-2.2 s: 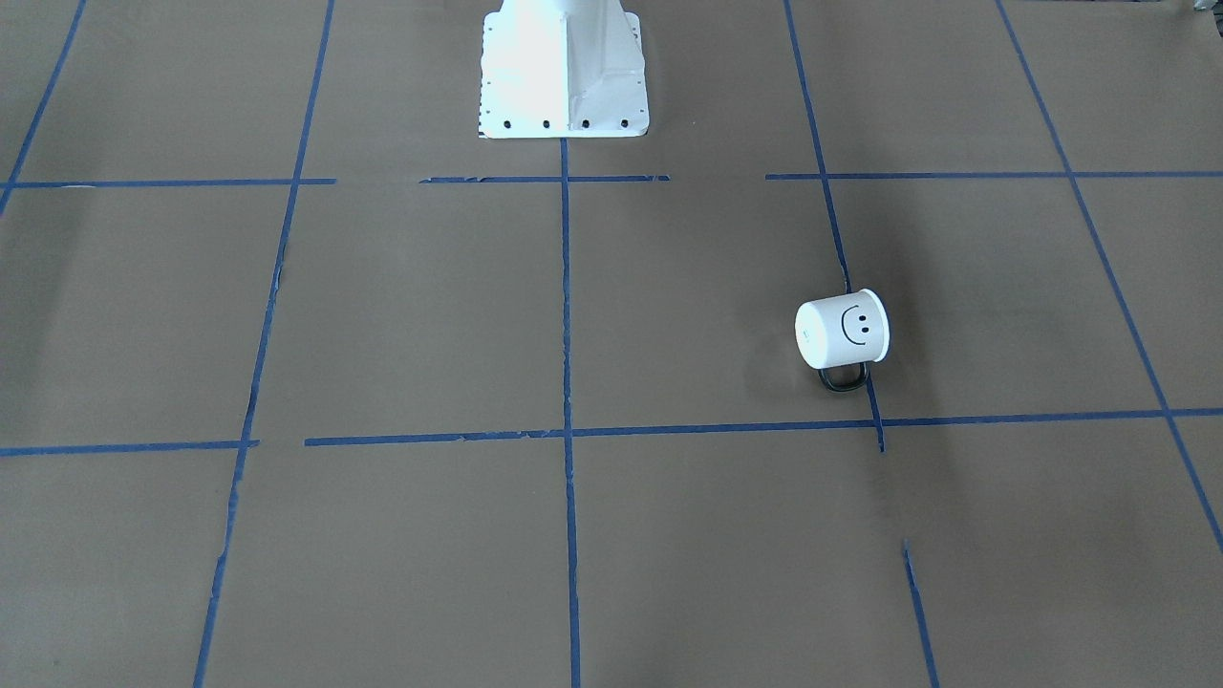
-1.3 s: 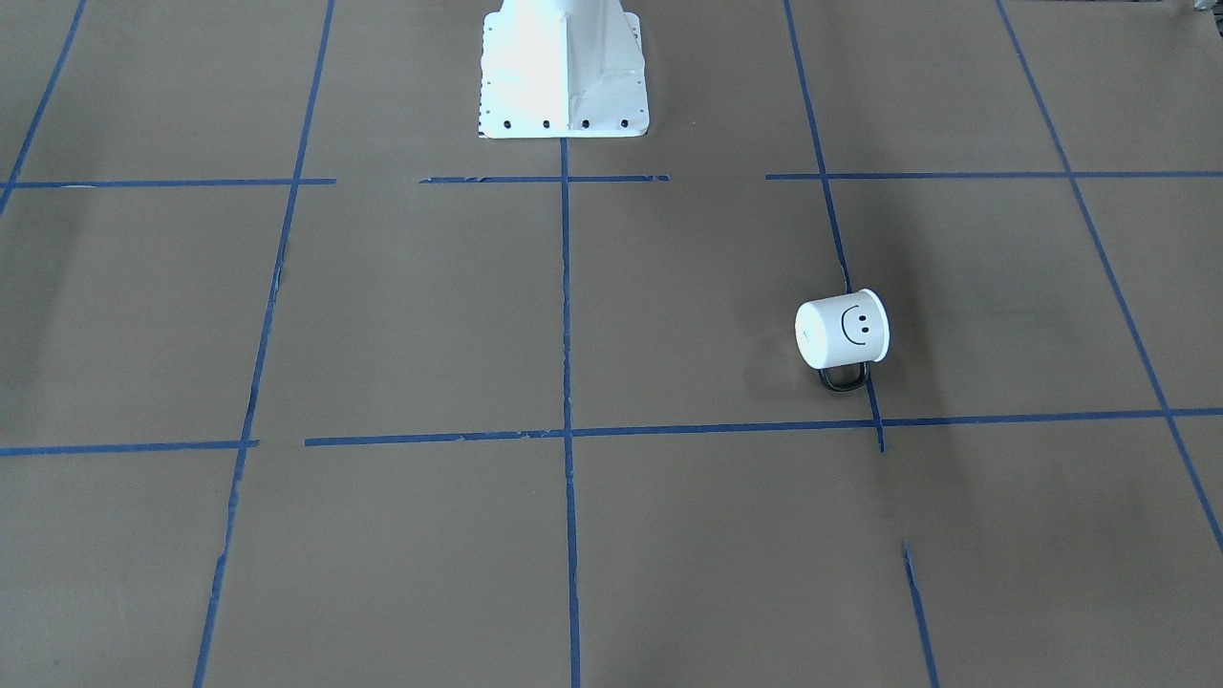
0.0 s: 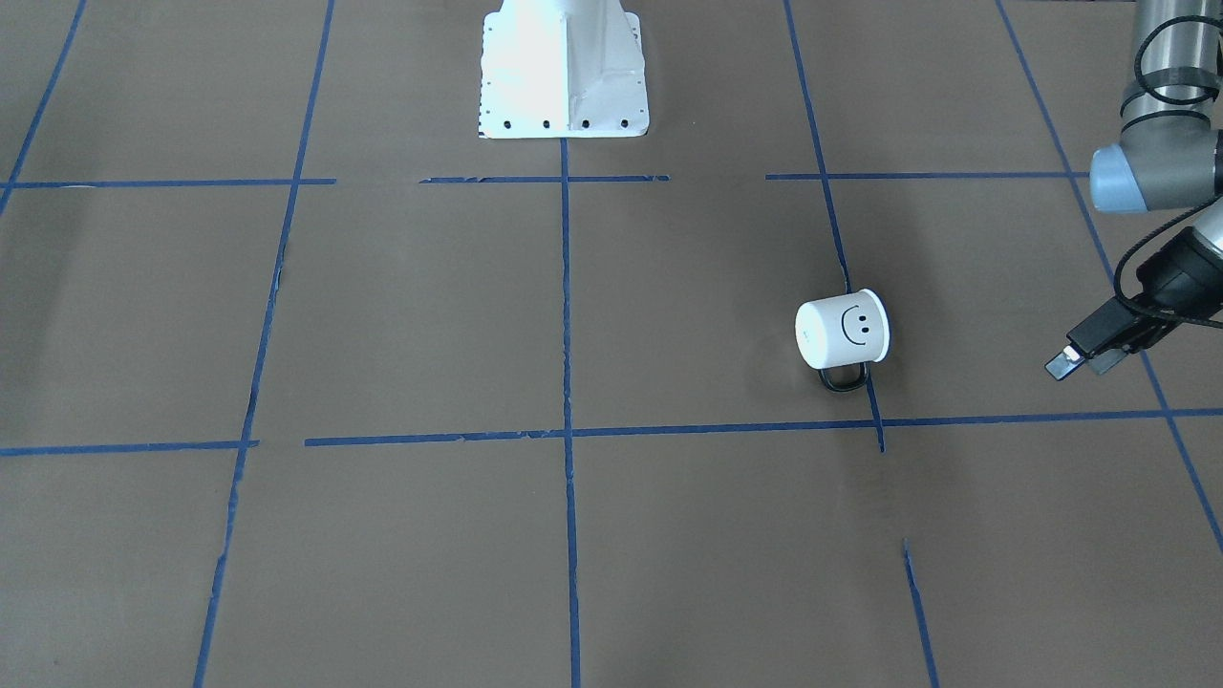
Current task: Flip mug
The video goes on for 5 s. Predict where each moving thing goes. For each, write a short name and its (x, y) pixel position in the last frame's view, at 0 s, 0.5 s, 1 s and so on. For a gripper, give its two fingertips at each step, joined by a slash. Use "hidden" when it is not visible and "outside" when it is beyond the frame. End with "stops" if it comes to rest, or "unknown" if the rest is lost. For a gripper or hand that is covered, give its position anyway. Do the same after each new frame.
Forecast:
white smiley mug with black handle: (843, 333) (843, 333) (843, 333) (843, 333) (843, 333) (830, 337) (817, 341) (789, 342) (732, 338) (676, 333) (629, 322)
robot's left gripper: (1060, 374)/(1031, 378) (955, 361)/(956, 357) (927, 313)/(940, 297) (867, 319)/(868, 301) (852, 317)/(851, 301) (836, 320)/(836, 309) (837, 319)/(837, 318) (776, 353)/(777, 352) (663, 368)/(662, 369) (624, 351)/(621, 352) (606, 330)/(603, 332)

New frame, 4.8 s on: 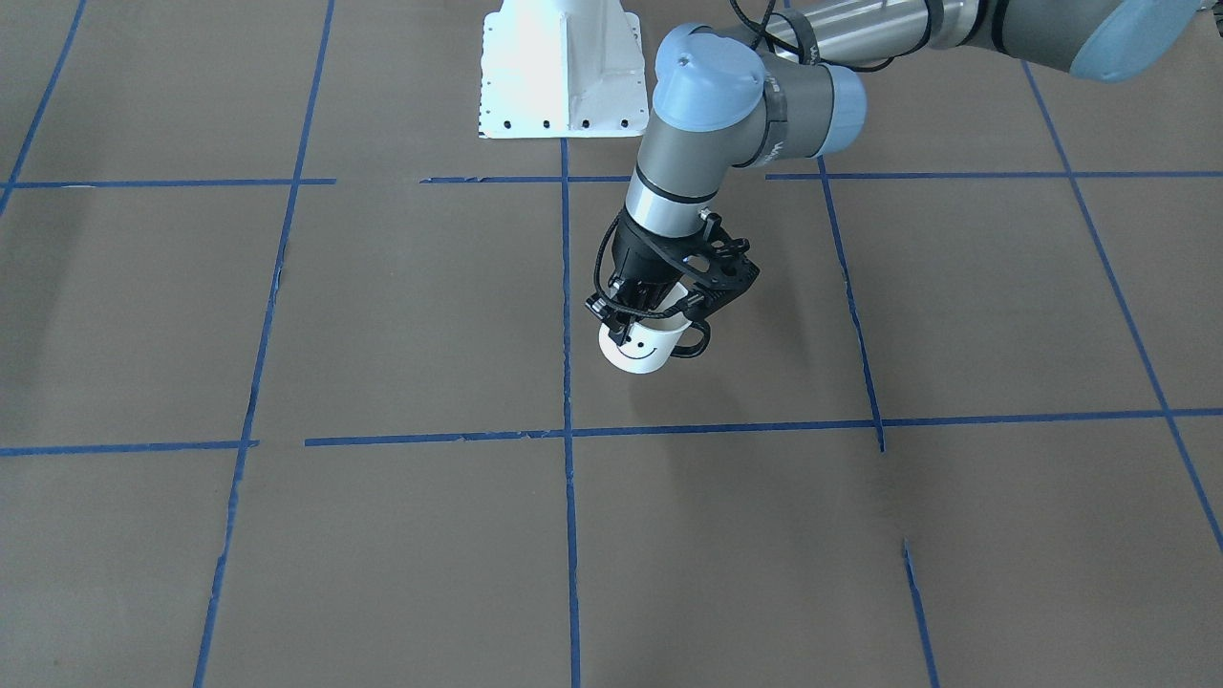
white smiley mug with black handle: (646, 331) (609, 312) (571, 294) (558, 285) stops
robot's left gripper: (621, 342)/(619, 344) (585, 325)/(582, 327) (536, 307)/(533, 309) (531, 297)/(529, 299) (540, 291)/(524, 301) (571, 270)/(511, 301) (673, 249)/(598, 273) (896, 294)/(805, 305) outside/(1128, 312) outside outside

